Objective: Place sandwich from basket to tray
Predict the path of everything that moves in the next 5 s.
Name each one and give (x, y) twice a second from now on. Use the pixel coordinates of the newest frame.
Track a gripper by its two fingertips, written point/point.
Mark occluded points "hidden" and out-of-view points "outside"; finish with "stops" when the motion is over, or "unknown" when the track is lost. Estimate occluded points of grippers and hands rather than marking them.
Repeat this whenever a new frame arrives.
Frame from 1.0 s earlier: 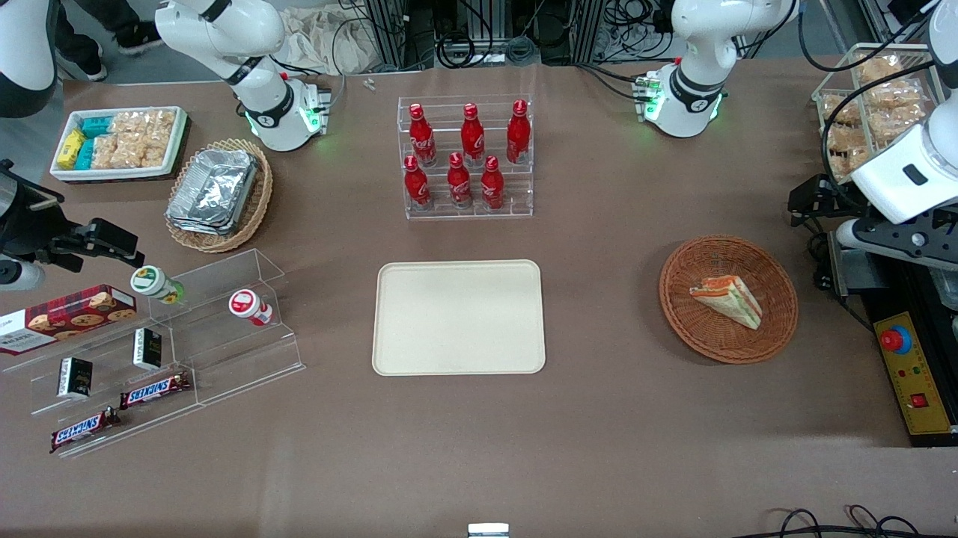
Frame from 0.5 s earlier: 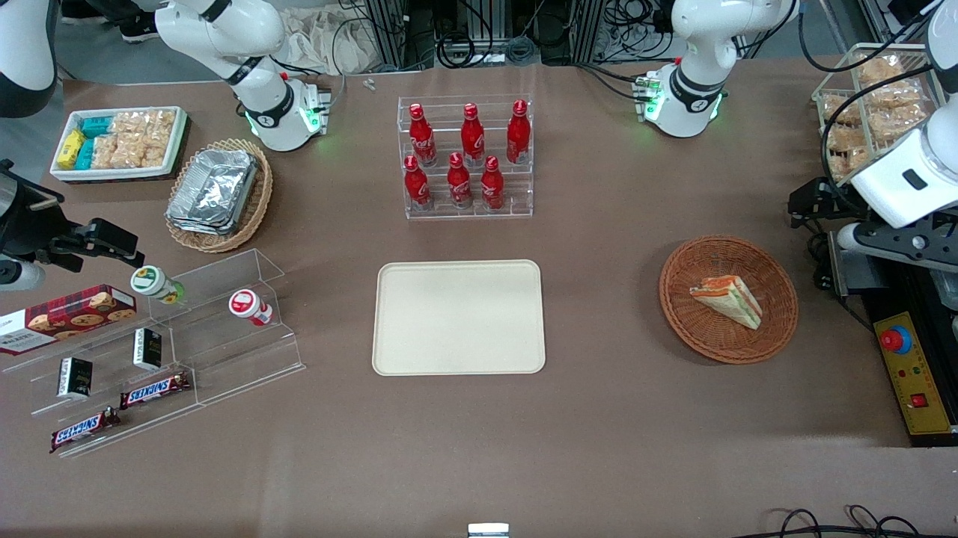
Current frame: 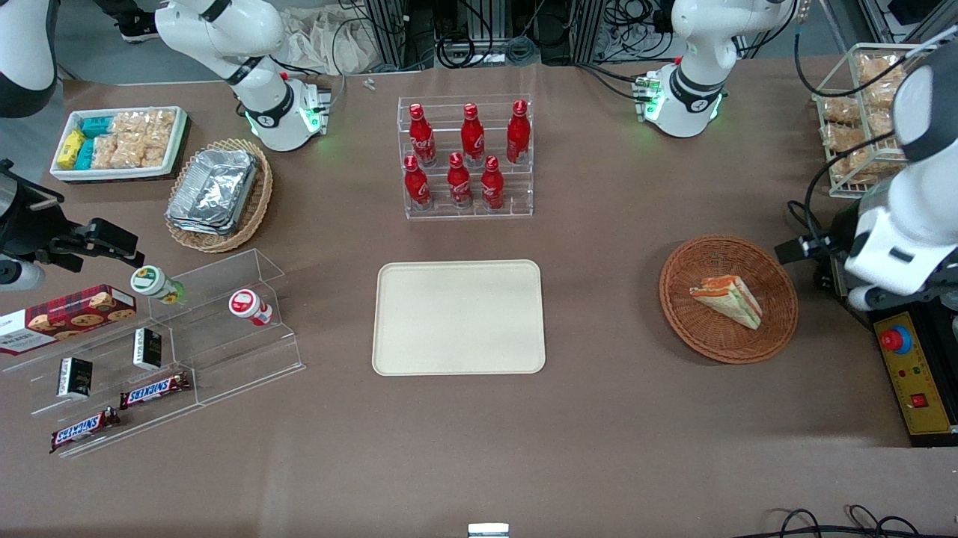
triangular sandwich: (728, 299) (728, 299) (728, 299) (728, 299) (732, 297) (738, 294) (718, 286) (603, 289) (540, 296) (530, 299) (520, 302)
gripper: (782, 260)/(839, 244) (749, 306)/(788, 274) (750, 309)/(778, 274) (730, 304)/(751, 271) (723, 301)/(742, 269) (725, 299)/(736, 282) (715, 272)/(724, 267) (587, 250)/(595, 250) (513, 277)/(519, 278) (503, 288)/(529, 291) (515, 278)/(562, 275)

